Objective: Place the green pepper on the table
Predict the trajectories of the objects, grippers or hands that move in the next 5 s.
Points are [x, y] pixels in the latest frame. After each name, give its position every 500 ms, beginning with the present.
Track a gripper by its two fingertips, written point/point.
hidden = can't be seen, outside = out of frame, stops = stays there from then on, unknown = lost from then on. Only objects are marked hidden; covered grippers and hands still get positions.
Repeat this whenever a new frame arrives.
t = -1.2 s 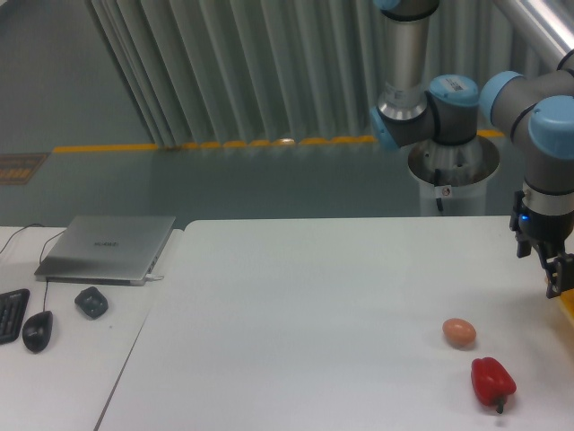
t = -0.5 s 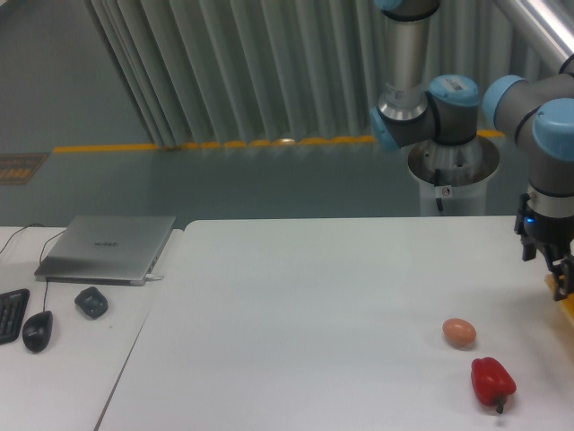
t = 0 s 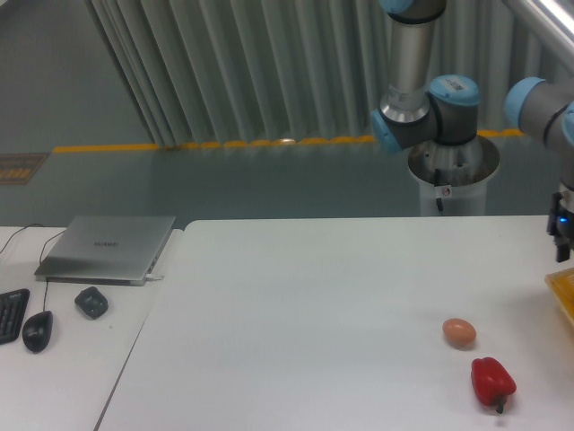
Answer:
green pepper: hidden hidden hidden hidden hidden hidden hidden hidden hidden [543, 300] [474, 324]
gripper: outside/[561, 260] outside outside outside outside outside outside outside outside [570, 307]/[539, 286] [488, 330]/[459, 311]

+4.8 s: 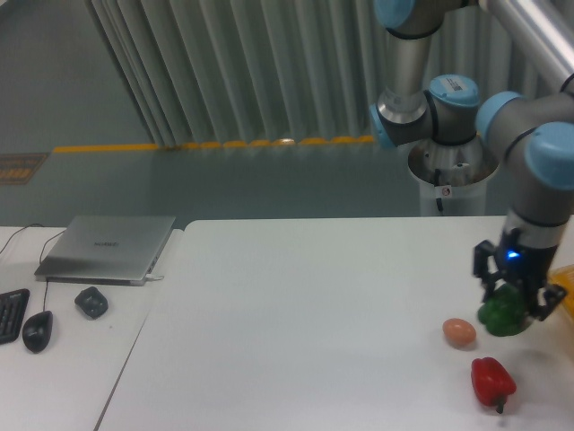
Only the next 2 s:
green pepper: [504, 312] [436, 339] [427, 349] [422, 354] [420, 363]
gripper: [520, 320]/[490, 300] [450, 346]/[422, 327] [443, 357]/[415, 340] [439, 359]/[405, 338] [456, 351]/[418, 322]

